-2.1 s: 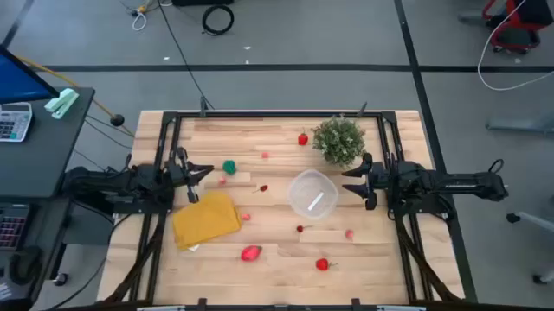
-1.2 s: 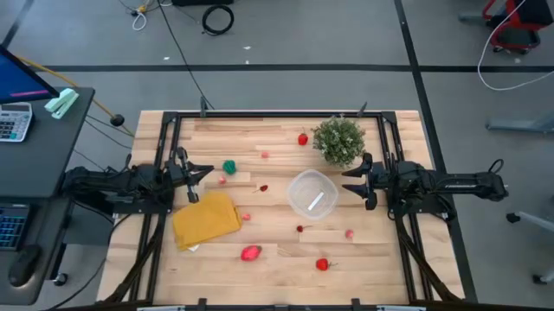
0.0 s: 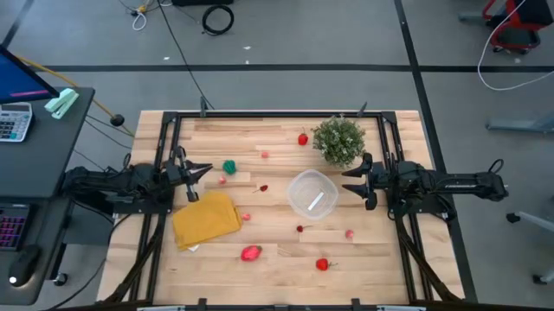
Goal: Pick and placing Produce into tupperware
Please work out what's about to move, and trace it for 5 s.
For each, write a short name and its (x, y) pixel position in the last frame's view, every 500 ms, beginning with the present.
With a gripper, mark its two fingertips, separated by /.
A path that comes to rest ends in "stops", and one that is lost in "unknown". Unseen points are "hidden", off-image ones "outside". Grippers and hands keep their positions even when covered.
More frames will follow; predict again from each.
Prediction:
robot's left gripper: (212, 165)/(213, 166) (196, 151)/(196, 153) (199, 151)/(199, 151) (208, 159)/(209, 161) (208, 155)/(210, 166) (207, 151)/(210, 160) (199, 142)/(201, 147) (197, 128)/(203, 132) (209, 146)/(214, 151) (224, 154)/(221, 163) (225, 154)/(217, 164)
robot's right gripper: (342, 186)/(341, 175) (342, 186)/(341, 175) (342, 186)/(341, 175) (342, 186)/(341, 175) (344, 183)/(343, 170) (346, 176)/(346, 163) (342, 167)/(346, 155) (335, 162)/(340, 151) (332, 168)/(335, 158) (332, 174)/(334, 163) (332, 177)/(334, 166)

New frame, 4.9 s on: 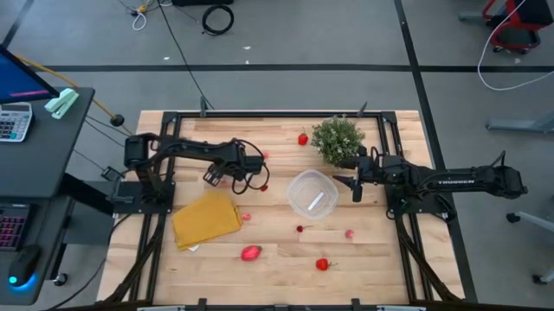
robot's left gripper: (225, 154)/(217, 164) (232, 155)/(224, 165) (233, 159)/(224, 168) (236, 162)/(226, 170) (237, 161)/(230, 168) (250, 156)/(242, 163) (288, 150)/(287, 161) (305, 179)/(308, 191) (307, 189)/(308, 202) (296, 165)/(298, 178) (249, 114)/(255, 126)

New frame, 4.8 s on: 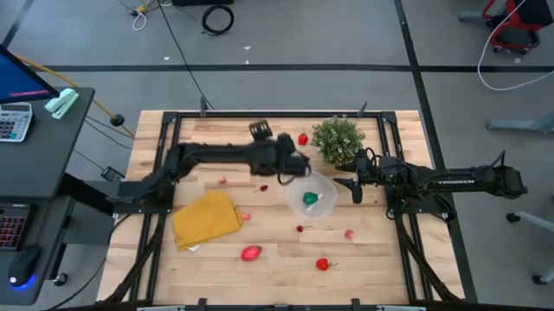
small pink fruit: hidden (265, 155) (265, 155) (265, 155) (265, 155) (265, 155) (267, 154) (285, 173) (296, 188) (295, 192) (294, 193)
robot's left gripper: (262, 132)/(266, 143) (217, 106)/(225, 115) (240, 145)/(246, 150) (259, 149)/(264, 155) (261, 153)/(266, 158) (262, 152)/(267, 157) (264, 154)/(265, 155) (289, 167)/(289, 167) (295, 189)/(295, 190) (294, 185)/(296, 193) (296, 181)/(299, 189)
robot's right gripper: (333, 179)/(335, 169) (333, 180)/(335, 169) (333, 179)/(335, 170) (333, 179)/(335, 170) (333, 180)/(335, 170) (333, 180)/(335, 170) (333, 180)/(336, 171) (333, 180)/(336, 171) (333, 180)/(336, 171) (334, 180)/(336, 170) (335, 196)/(334, 189)

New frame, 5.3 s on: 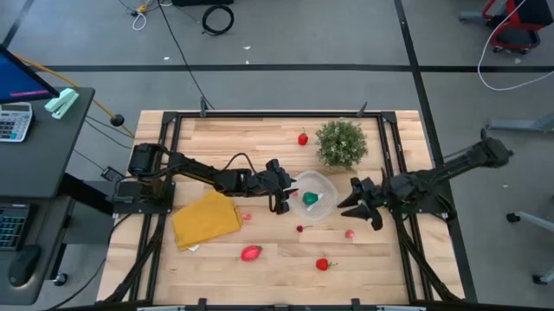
robot's left gripper: (295, 181)/(297, 189) (294, 181)/(295, 189) (300, 174)/(301, 183) (301, 174)/(301, 182) (300, 174)/(301, 182) (299, 175)/(300, 183) (299, 178)/(300, 185) (299, 175)/(300, 181) (280, 136)/(283, 143) (265, 132)/(268, 138) (252, 143)/(255, 149)
robot's right gripper: (341, 215)/(338, 208) (342, 221)/(340, 215) (340, 238)/(344, 232) (344, 251)/(349, 245) (348, 239)/(353, 231) (350, 236)/(355, 227) (349, 237)/(355, 227) (347, 232)/(351, 226) (335, 219)/(336, 217) (312, 195)/(313, 193) (312, 204)/(314, 198)

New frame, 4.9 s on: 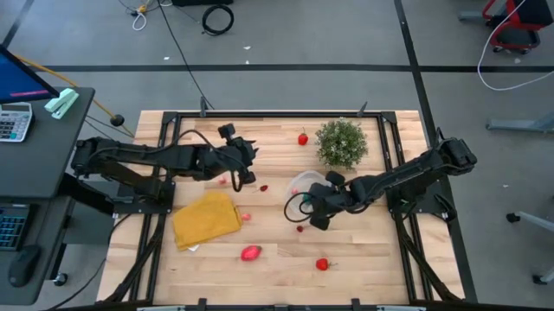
robot's left gripper: (255, 141)/(258, 147) (247, 146)/(250, 152) (246, 154)/(249, 164) (273, 135)/(279, 142) (288, 125)/(292, 129) (299, 115)/(304, 119) (293, 123)/(299, 126) (299, 117)/(304, 117) (285, 111)/(290, 113) (289, 114)/(287, 120) (302, 127)/(298, 130)
robot's right gripper: (312, 202)/(314, 198) (305, 201)/(306, 195) (298, 196)/(300, 187) (303, 200)/(307, 191) (325, 210)/(328, 201) (325, 197)/(328, 188) stops

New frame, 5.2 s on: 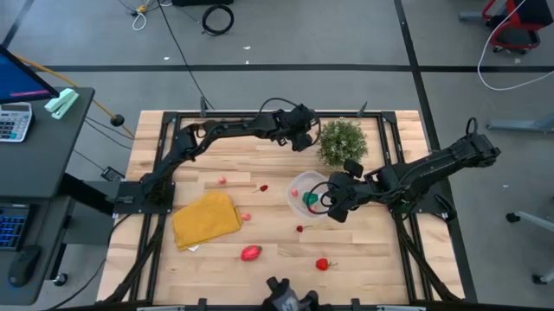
robot's left gripper: (307, 126)/(303, 129) (307, 129)/(304, 132) (302, 116)/(302, 121) (269, 93)/(271, 99) (240, 67)/(246, 78) (242, 77)/(247, 87) (241, 81)/(246, 90) (241, 80)/(246, 89) (241, 80)/(246, 89) (241, 80)/(246, 89) (237, 85)/(242, 93)
robot's right gripper: (325, 195)/(329, 185) (325, 195)/(328, 185) (325, 190)/(329, 181) (302, 179)/(306, 170) (291, 127)/(297, 120) (290, 121)/(296, 116) (300, 129)/(306, 123) (303, 135)/(309, 129) (306, 138)/(310, 133) (301, 137)/(305, 132) (303, 150)/(308, 143)

